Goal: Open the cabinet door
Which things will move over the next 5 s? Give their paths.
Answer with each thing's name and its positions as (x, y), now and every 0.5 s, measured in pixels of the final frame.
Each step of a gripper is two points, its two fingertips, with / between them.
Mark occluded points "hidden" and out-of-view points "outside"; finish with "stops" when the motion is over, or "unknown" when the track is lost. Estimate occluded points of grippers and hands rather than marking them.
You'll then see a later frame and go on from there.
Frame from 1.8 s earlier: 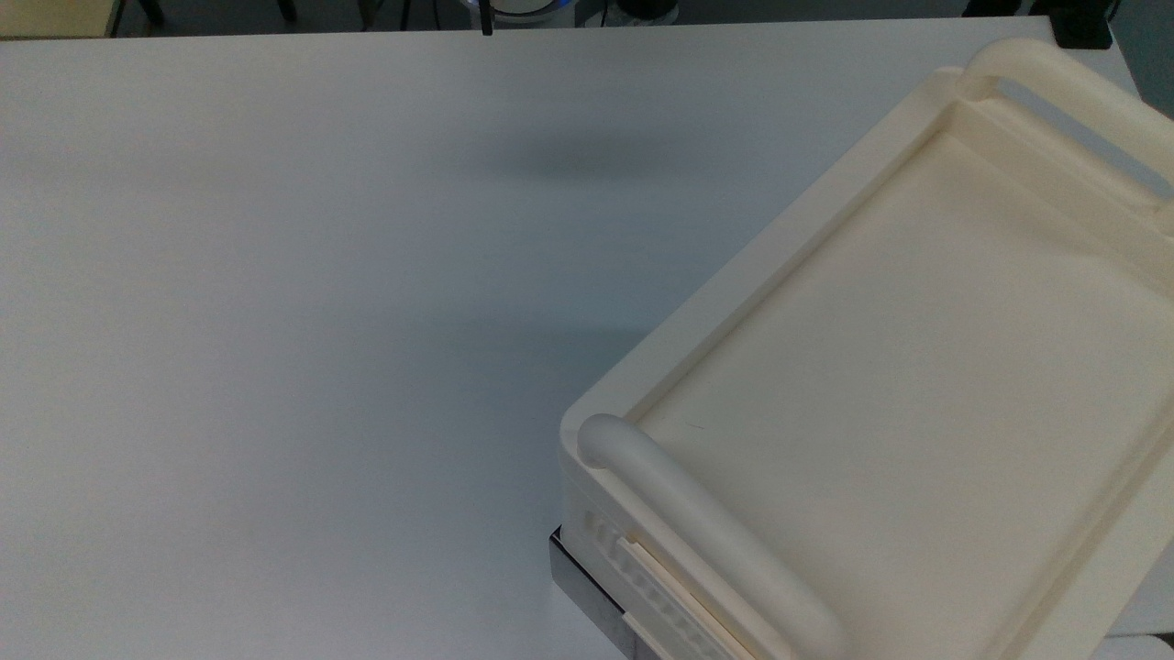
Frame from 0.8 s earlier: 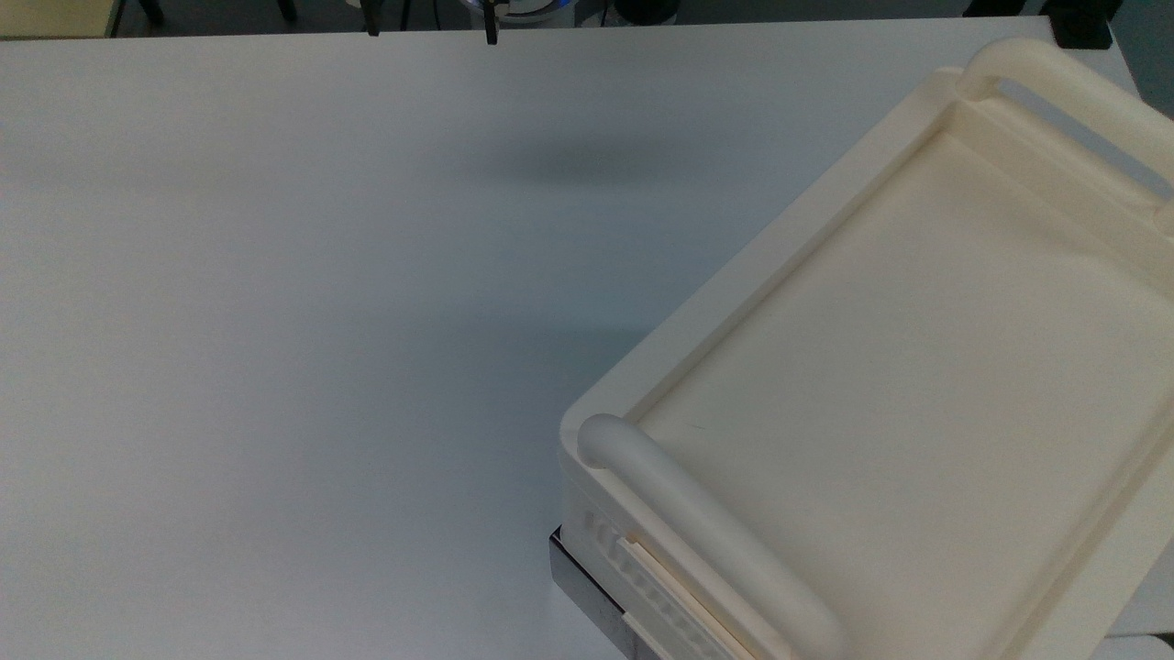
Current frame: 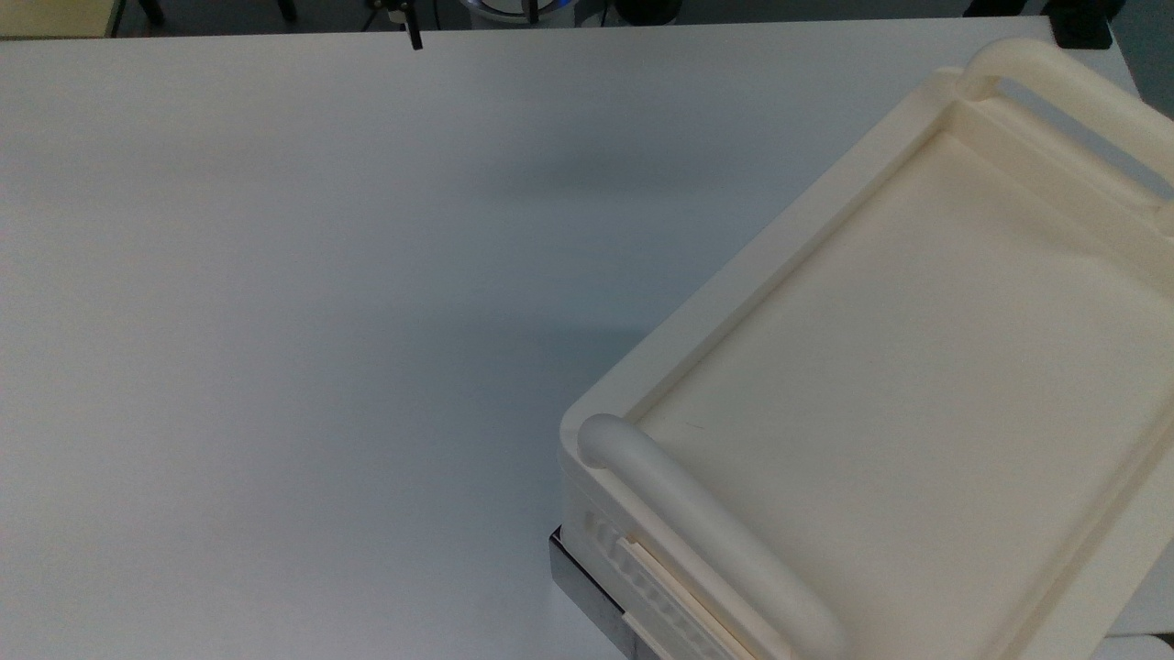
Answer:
cream cabinet door with copper handle: hidden hidden hidden hidden hidden hidden hidden hidden (703, 293) (657, 278) (624, 271)
gripper: (426, 44)/(531, 19) (551, 42)/(628, 10) (670, 97)/(729, 64) (722, 134)/(781, 97) (779, 175)/(835, 137) (818, 194)/(861, 163) (832, 190)/(846, 180) (828, 188)/(842, 178) (764, 151)/(778, 142) (660, 130)/(683, 117) (534, 144)/(606, 112)

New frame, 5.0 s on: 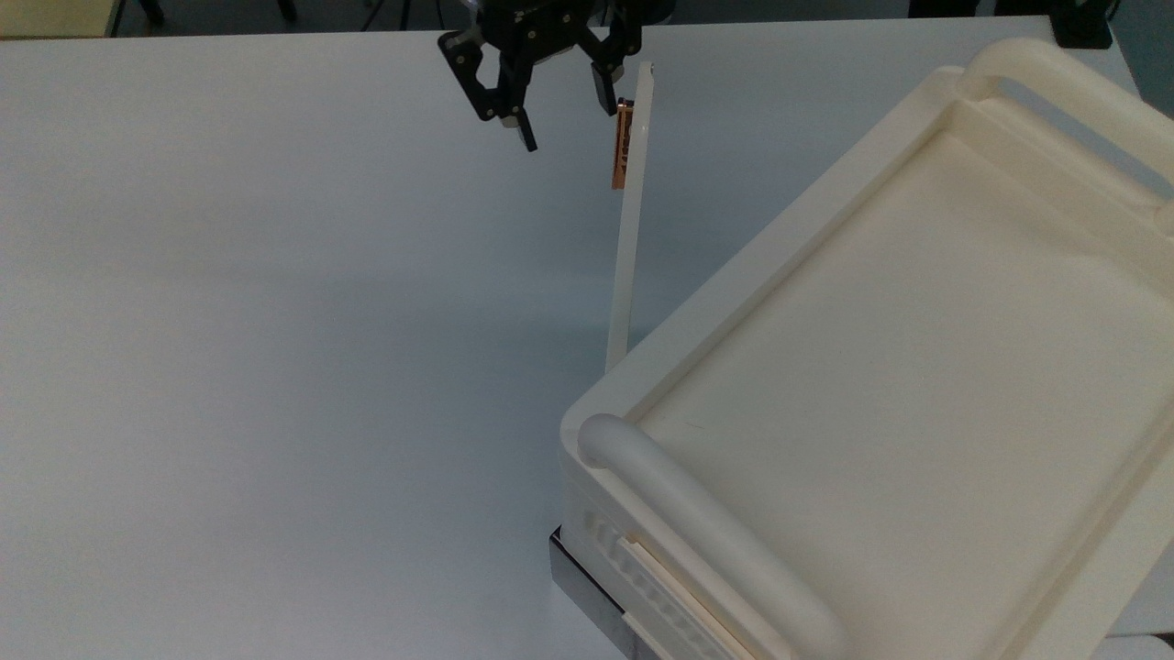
cream cabinet door with copper handle: (624, 271) (611, 269) (608, 269) (604, 269) (600, 269) (583, 273) (542, 285) (490, 311) (453, 340) stops
gripper: (534, 144)/(605, 112) (469, 174)/(576, 134) (411, 165)/(524, 130) (434, 71)/(560, 40) (527, 89)/(649, 55) (494, 137)/(613, 111) (393, 148)/(511, 136) (276, 170)/(396, 170) (191, 117)/(314, 126) outside outside

